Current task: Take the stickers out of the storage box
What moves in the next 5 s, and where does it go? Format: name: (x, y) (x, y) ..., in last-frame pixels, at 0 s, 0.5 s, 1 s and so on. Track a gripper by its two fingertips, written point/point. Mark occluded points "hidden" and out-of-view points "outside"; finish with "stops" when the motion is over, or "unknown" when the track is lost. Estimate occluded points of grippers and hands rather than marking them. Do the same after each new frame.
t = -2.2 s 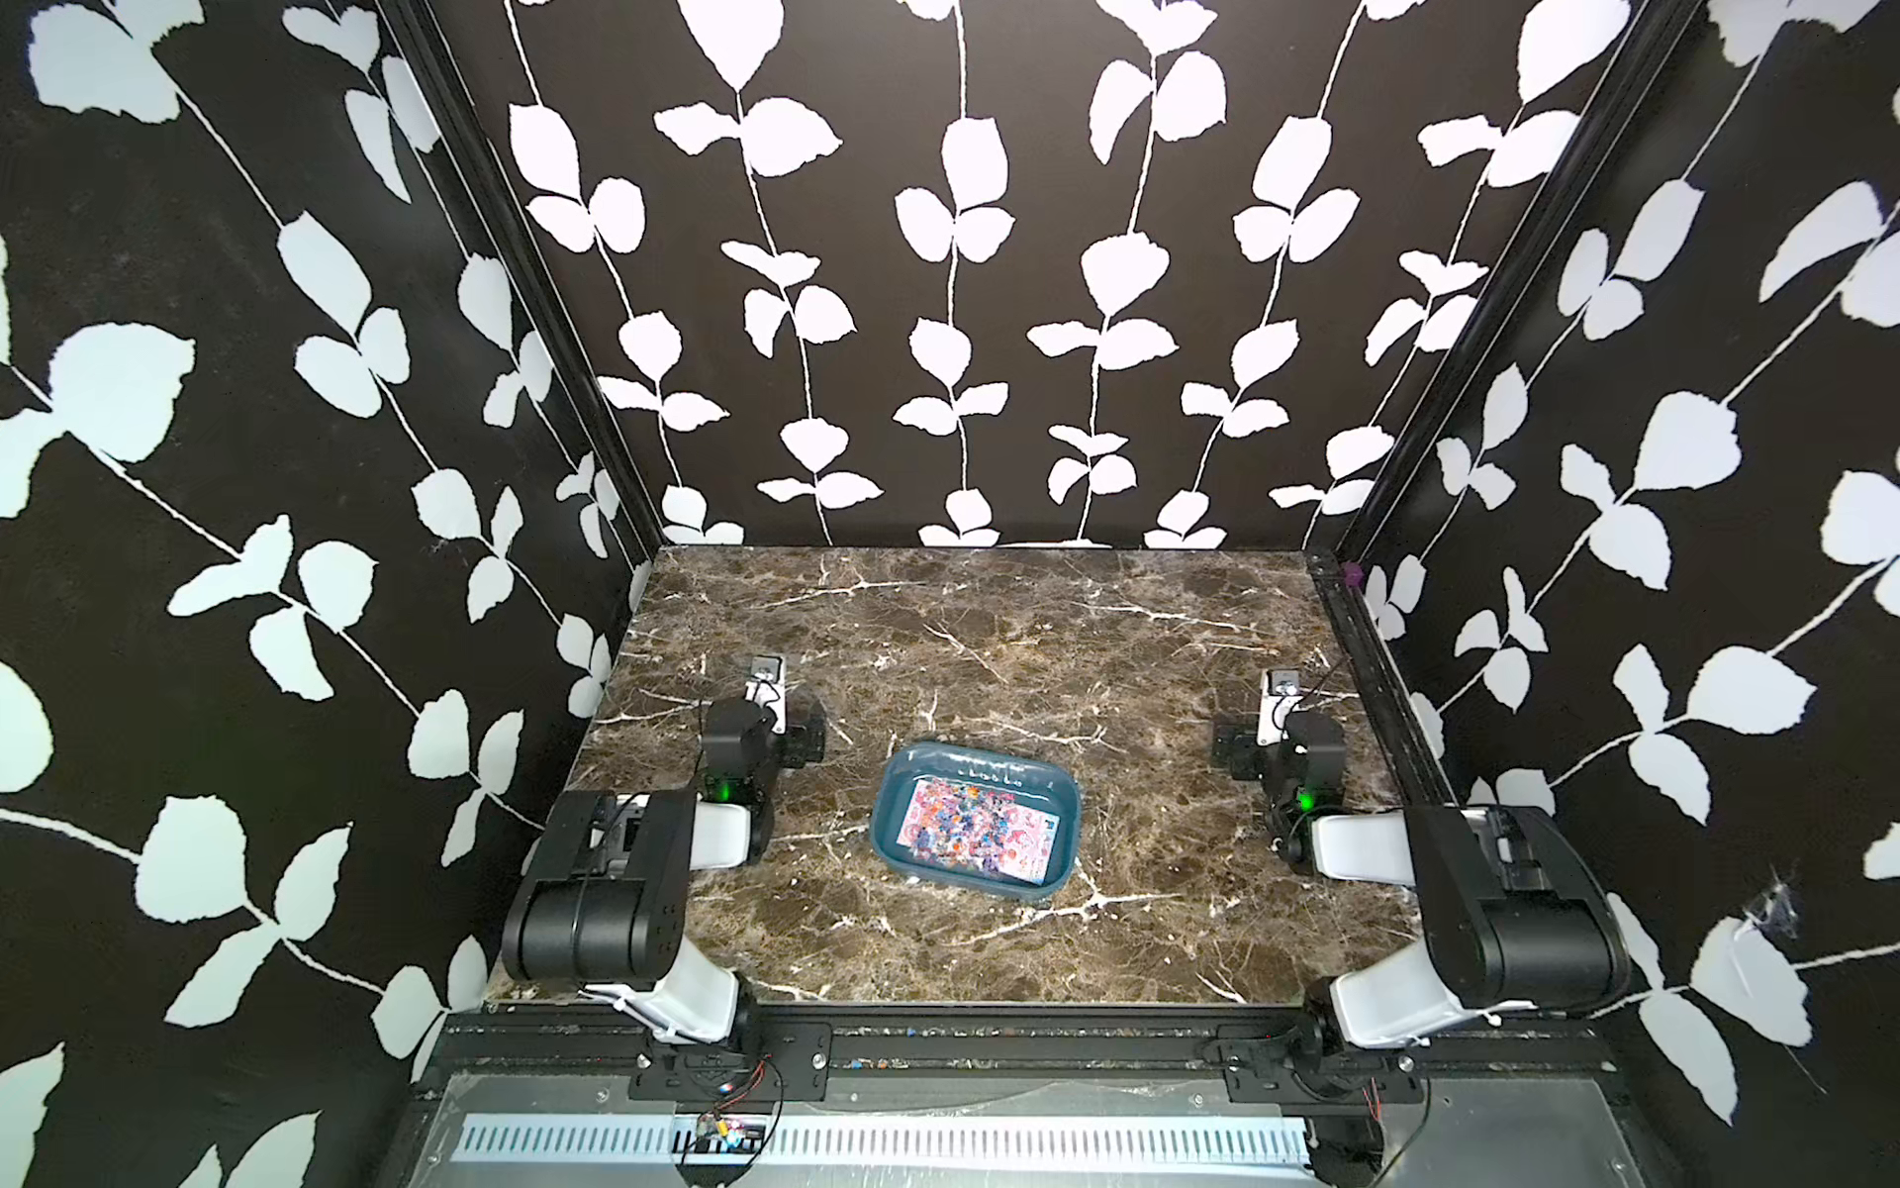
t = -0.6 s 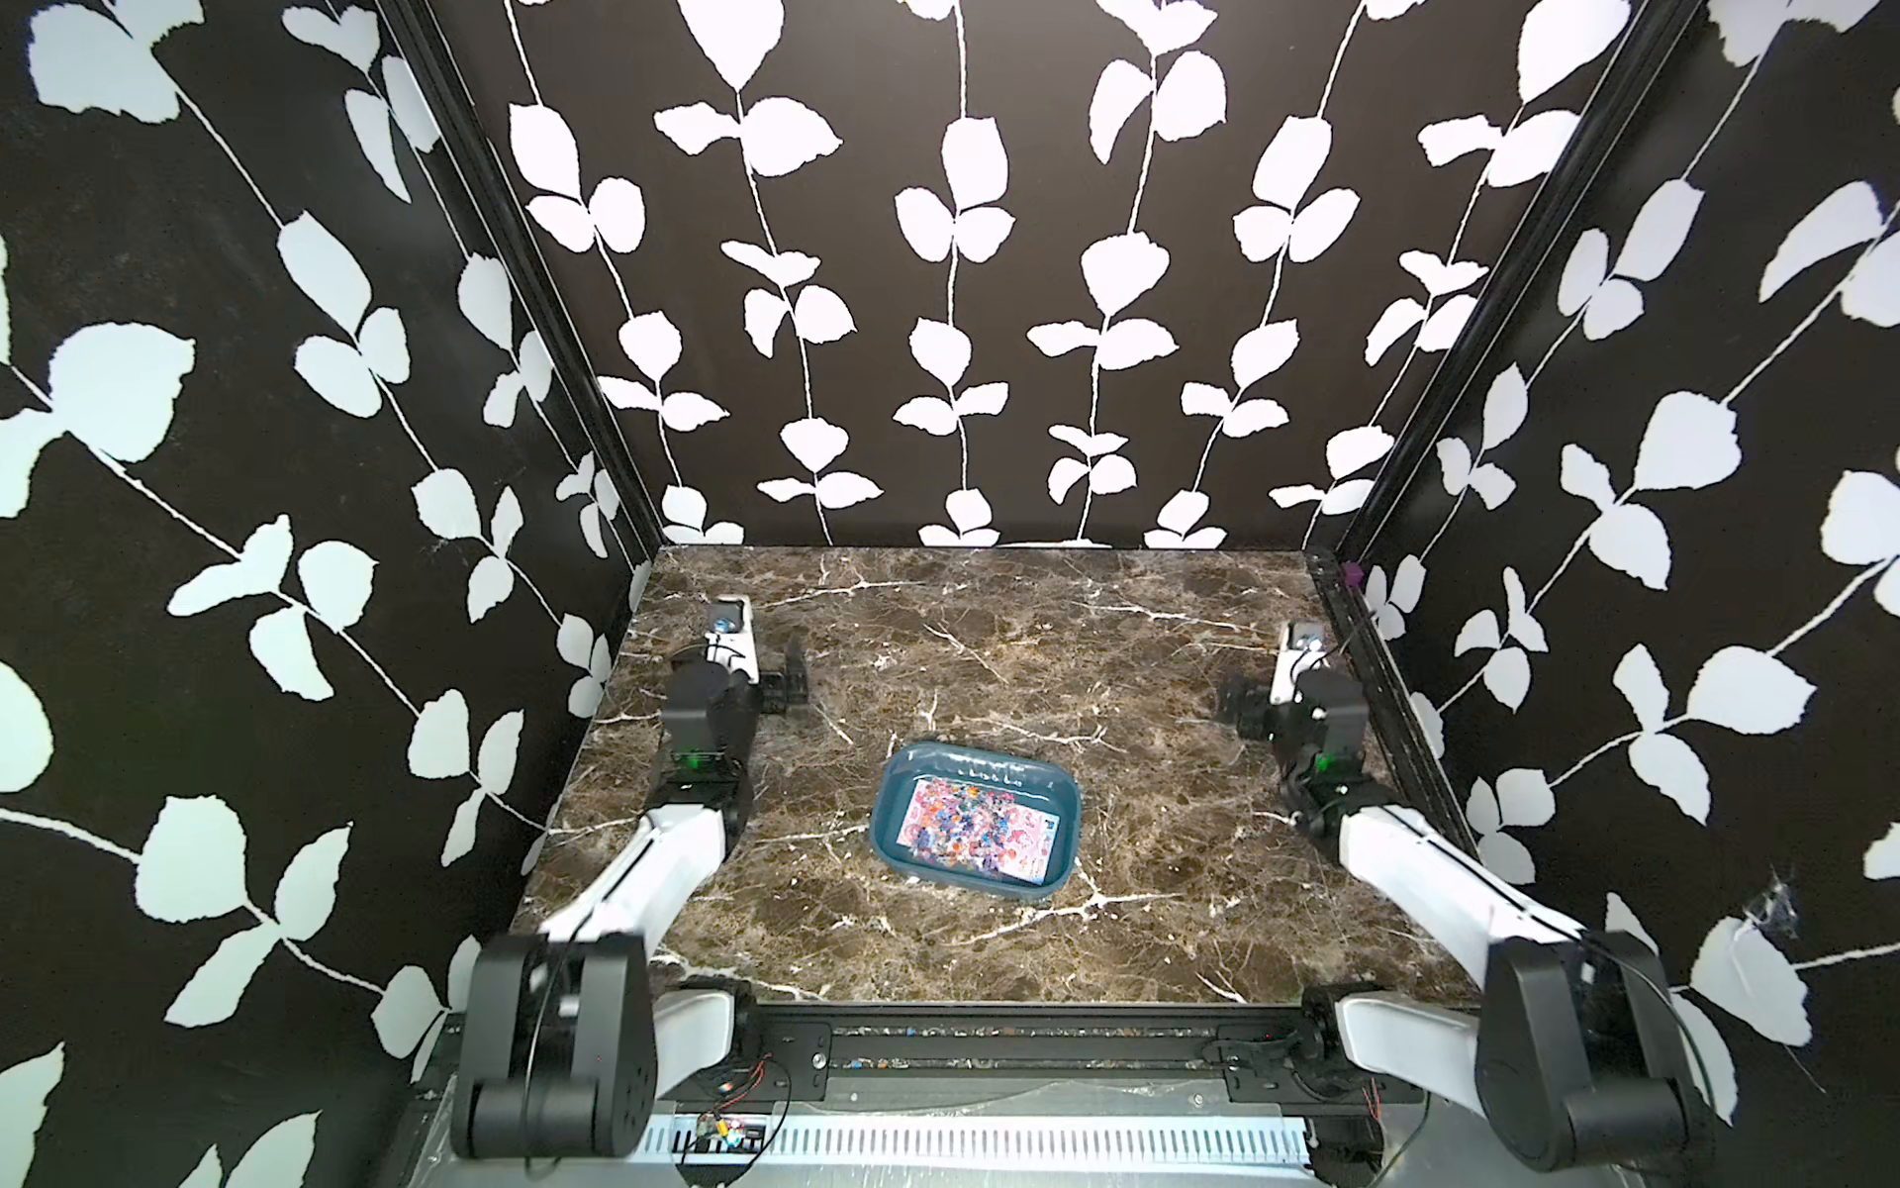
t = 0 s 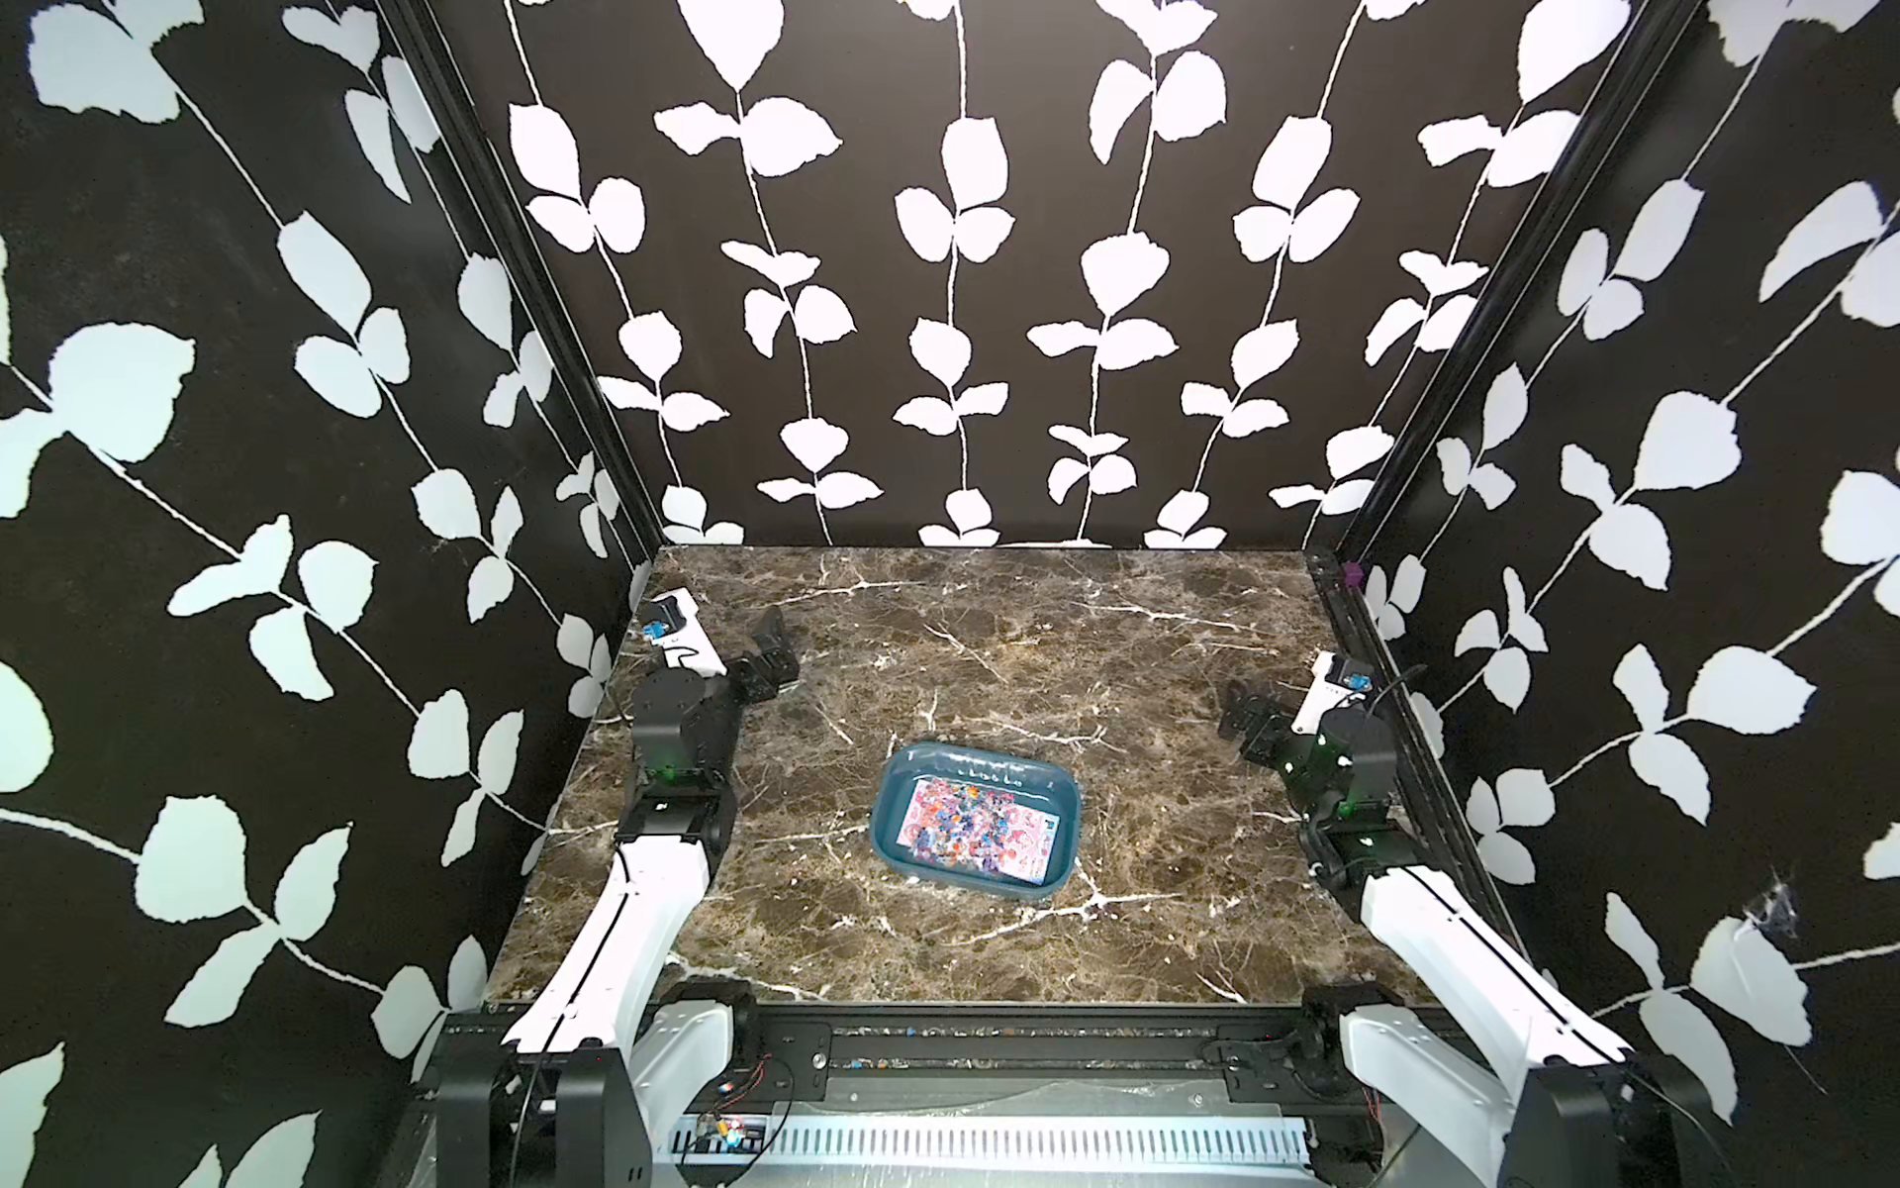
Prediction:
teal storage box: (977, 817) (977, 817) (977, 817) (977, 817) (974, 817) (978, 806) (983, 792) (988, 778) (978, 771) stops
clear sticker sheet: (977, 829) (977, 829) (977, 829) (977, 829) (974, 829) (976, 816) (979, 800) (982, 784) (976, 777) stops
clear sheet of colorful stickers: (974, 829) (974, 829) (974, 829) (974, 829) (971, 829) (974, 816) (978, 800) (982, 784) (976, 777) stops
pink sticker sheet: (977, 829) (977, 829) (977, 829) (977, 829) (974, 829) (976, 815) (979, 798) (982, 782) (976, 774) (968, 769) (962, 782)
left gripper: (772, 609)/(790, 633) (873, 624)/(876, 677) (864, 763)/(861, 823) (835, 766)/(834, 823) (823, 769)/(826, 825) (846, 774)/(847, 829) (876, 780)/(875, 833) (905, 786)/(903, 837) (918, 776)/(914, 827) (926, 763)/(920, 814) (919, 739)/(914, 789)
right gripper: (1232, 683)/(1220, 716) (1027, 734)/(1057, 775) (983, 784)/(1021, 820) (958, 758)/(999, 788) (965, 759)/(997, 784) (983, 764)/(1008, 784) (1002, 769)/(1021, 784) (1021, 774)/(1034, 784) (1018, 779)/(1031, 785) stops

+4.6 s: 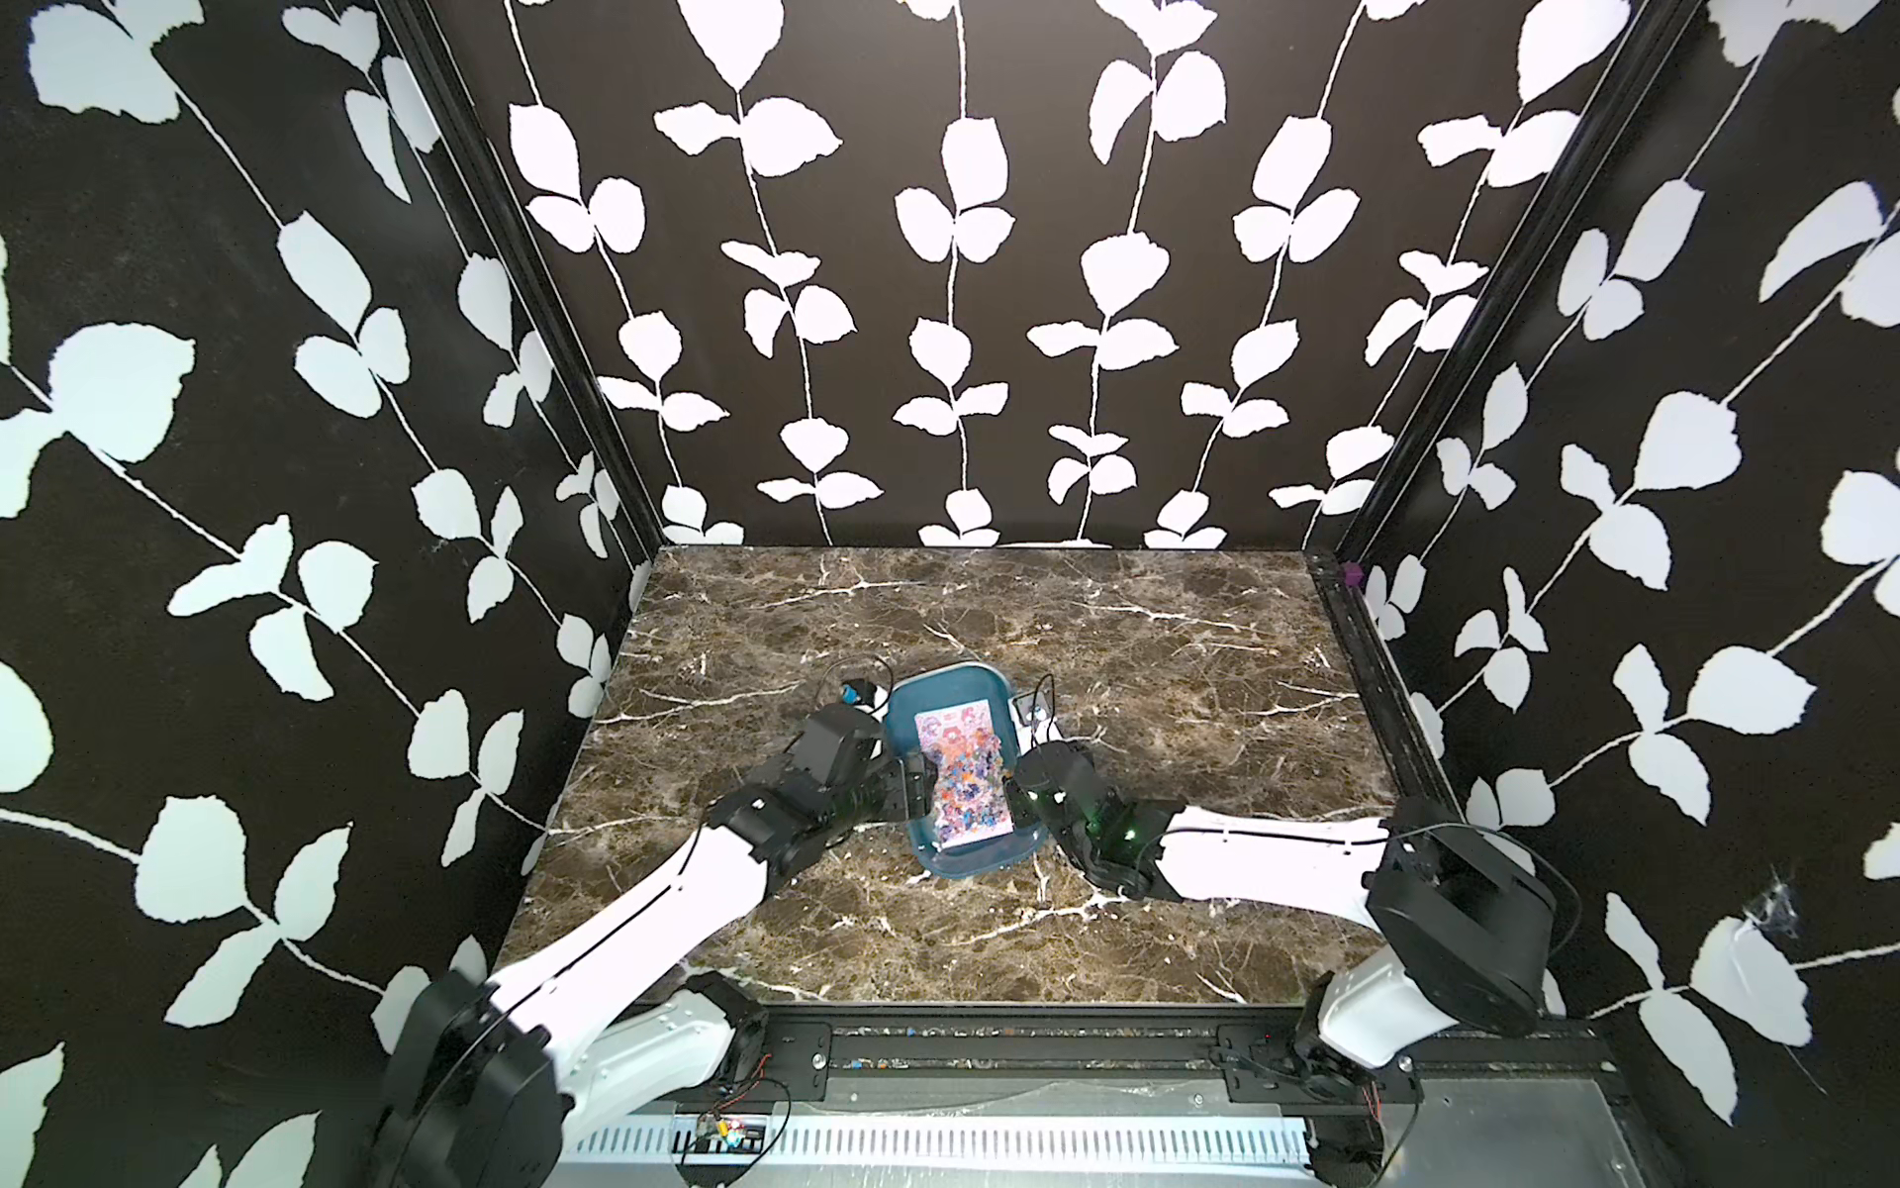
left gripper: (935, 760)/(926, 808) (914, 734)/(911, 784) (907, 735)/(904, 777) (905, 737)/(902, 771) (908, 737)/(902, 766) (908, 737)/(899, 763) (899, 737)/(891, 757) (902, 745)/(892, 760) stops
right gripper: (1006, 787)/(1021, 790) (1015, 790)/(1030, 793) (1017, 792)/(1032, 795) (1017, 789)/(1032, 793) (1014, 784)/(1029, 792) (1009, 778)/(1024, 811) (977, 763)/(994, 817) (968, 772)/(984, 825) (959, 782)/(974, 833) (951, 789)/(966, 839) (947, 793)/(962, 842)

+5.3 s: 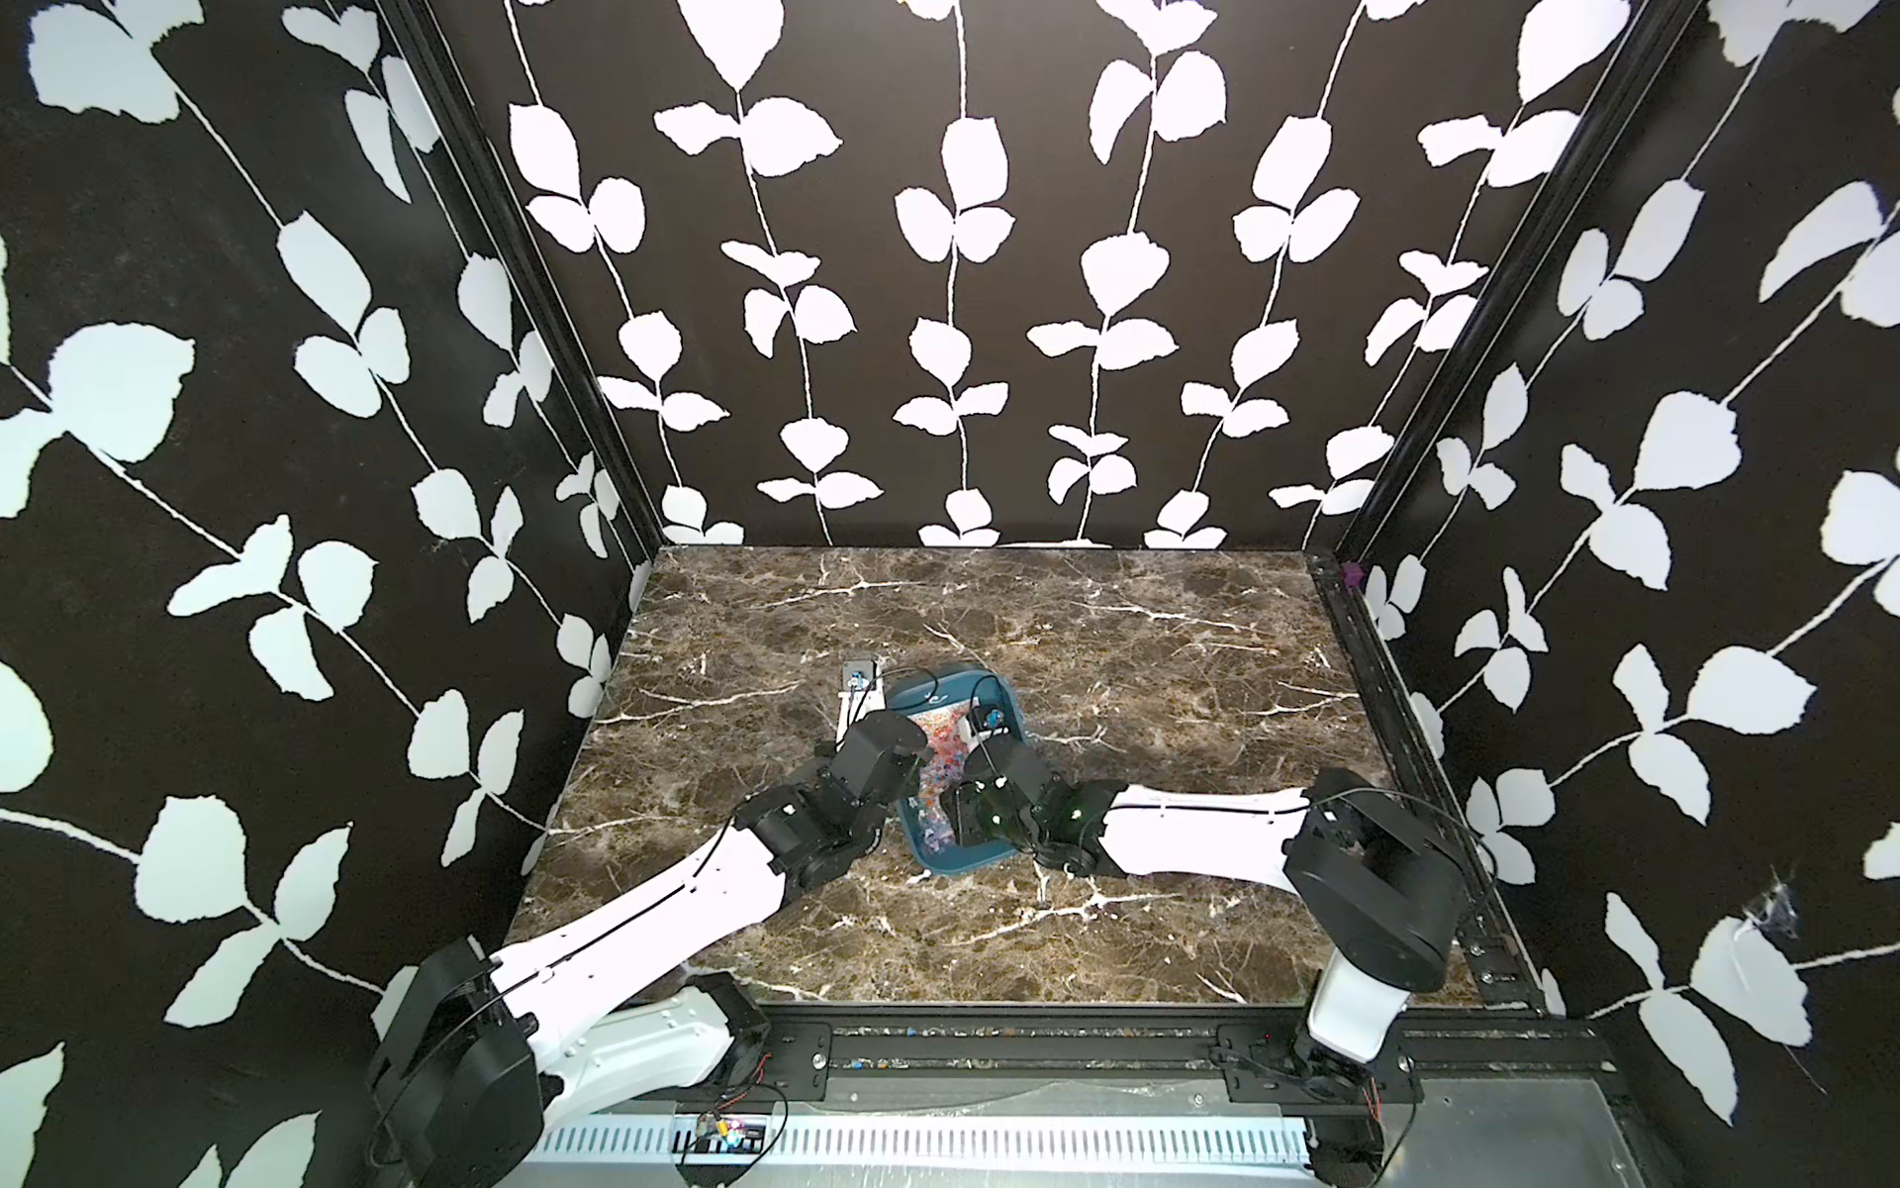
clear sticker sheet: (953, 778) (953, 776) (955, 772) (959, 773) (959, 778) (959, 792) (977, 825) (989, 858) (988, 878) (986, 891) (986, 899)
right gripper: (944, 796)/(959, 843) (932, 799)/(948, 849) (932, 809)/(950, 858) (937, 811)/(955, 855) (955, 811)/(969, 846) (966, 806)/(978, 841) (958, 805)/(970, 844) (972, 813)/(979, 850) (988, 828)/(994, 856) (996, 846)/(1002, 863) (1007, 859)/(1011, 871)

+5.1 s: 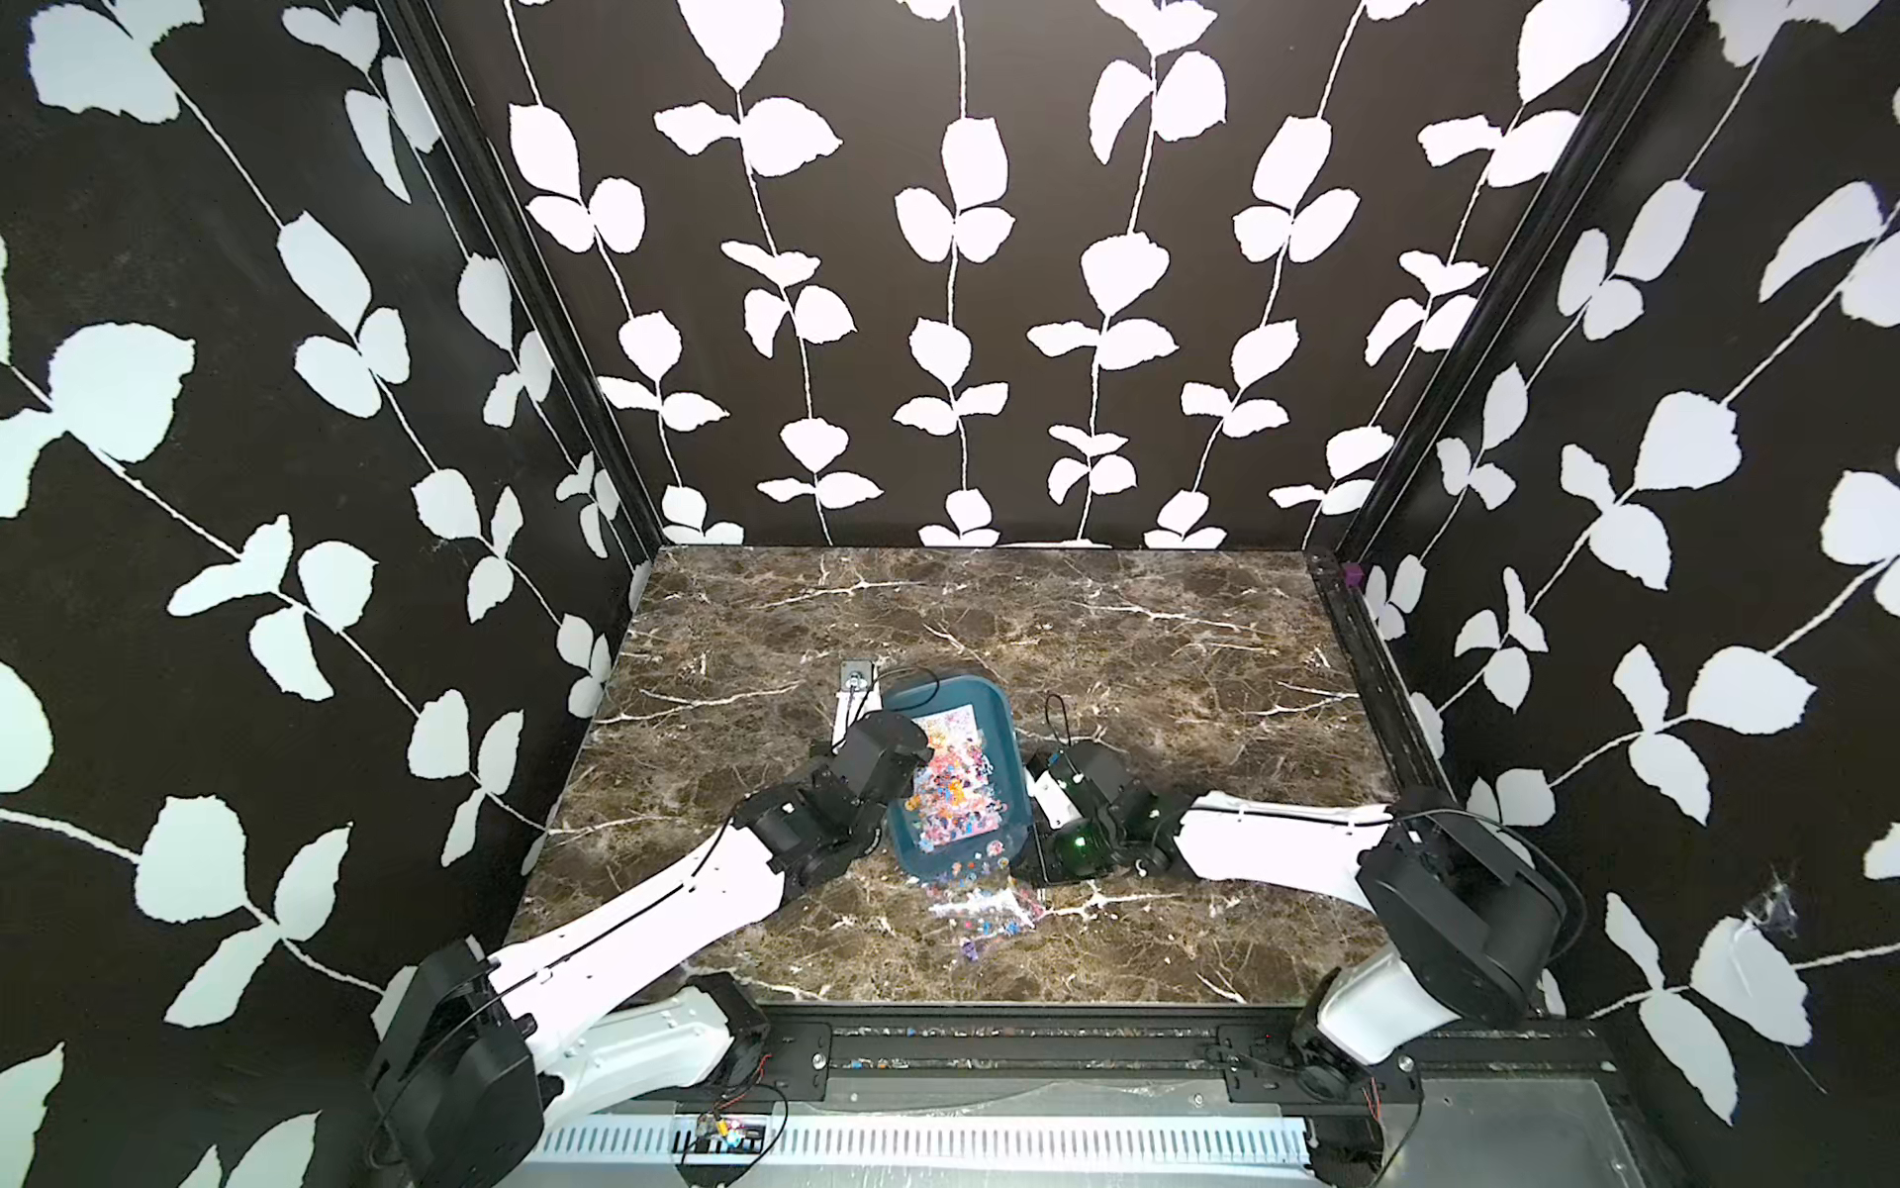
teal storage box: (956, 778) (939, 765) (918, 756) (900, 768) (897, 779) (900, 781) (904, 781) (909, 781) (918, 781) stops
clear sticker sheet: (986, 900) (1002, 875) (1041, 840) (1080, 744) (1053, 669) (1017, 712) (1025, 719) stops
clear sheet of colorful stickers: (950, 781) (932, 771) (910, 763) (893, 771) (888, 781) (892, 781) (898, 781) (905, 781) (916, 785) stops
pink sticker sheet: (950, 778) (932, 767) (910, 757) (893, 765) (888, 776) (892, 778) (898, 778) (905, 778) (916, 780) stops
left gripper: (899, 763)/(888, 769) (891, 750)/(879, 753) (876, 742)/(864, 742) (854, 755)/(842, 755) (849, 763)/(837, 763) (850, 763)/(838, 763) (853, 763)/(841, 763) (859, 762)/(847, 762) (866, 762)/(854, 764) stops
right gripper: (1009, 861)/(1012, 873) (1022, 845)/(1026, 855) (1056, 814)/(1059, 823) (1090, 716)/(1093, 725) (1069, 643)/(1073, 652) (1052, 688)/(1059, 696) (1065, 696)/(1084, 714) (1075, 694)/(1098, 719) (1003, 777)/(1026, 813) (935, 828)/(956, 868) (916, 823)/(932, 861)

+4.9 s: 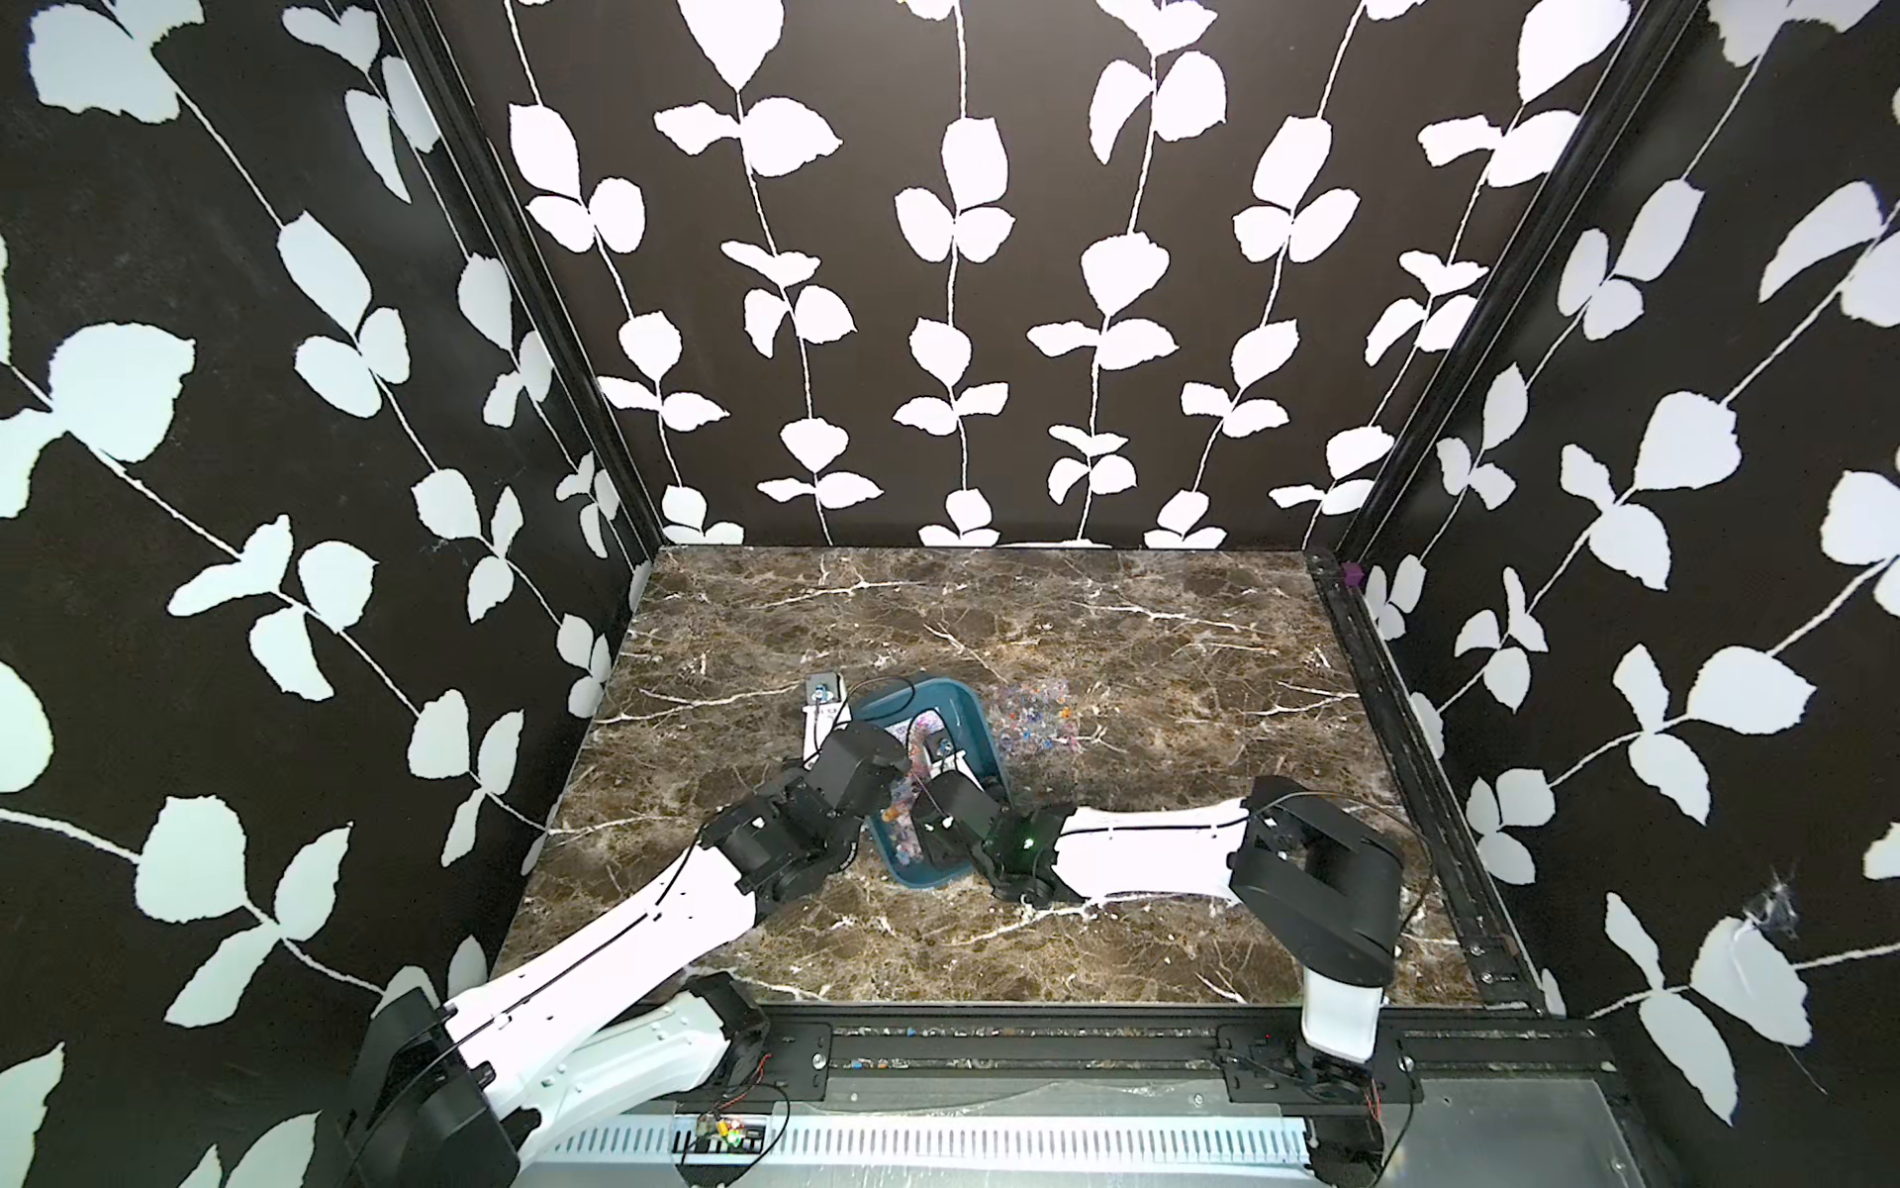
right gripper: (914, 823)/(932, 861) (923, 825)/(935, 860) (930, 824)/(945, 857) (917, 832)/(935, 867) (896, 859)/(929, 901) (887, 874)/(917, 920) (899, 880)/(927, 928) (911, 873)/(937, 924) (927, 831)/(959, 879) (923, 820)/(941, 867) (905, 816)/(920, 861)

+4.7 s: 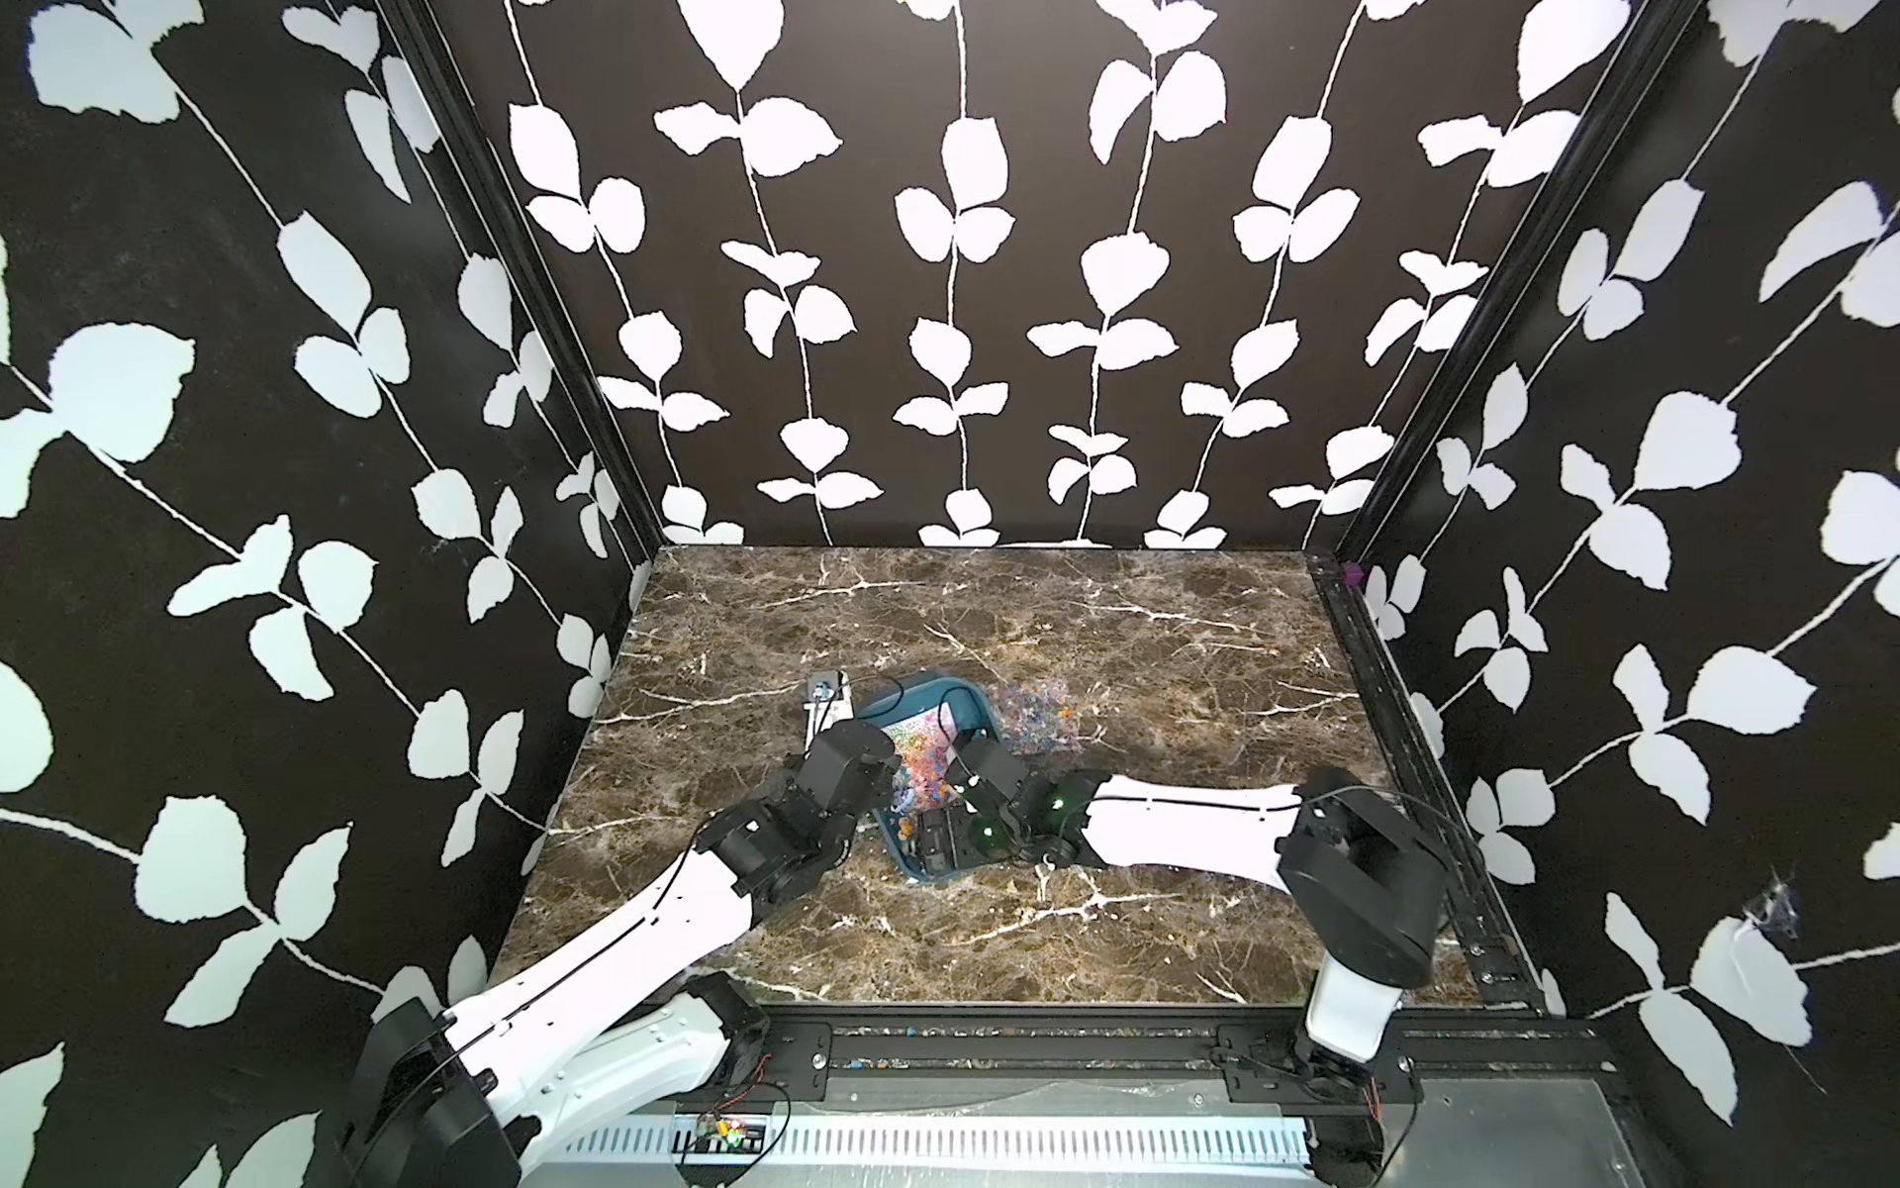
right gripper: (914, 823)/(929, 870) (899, 811)/(914, 855) (944, 811)/(950, 852) (937, 822)/(956, 862) (929, 826)/(954, 864) (921, 817)/(943, 851) (929, 811)/(945, 841) (927, 819)/(938, 841) (910, 820)/(922, 838) (923, 822)/(932, 838) (933, 818)/(942, 833)

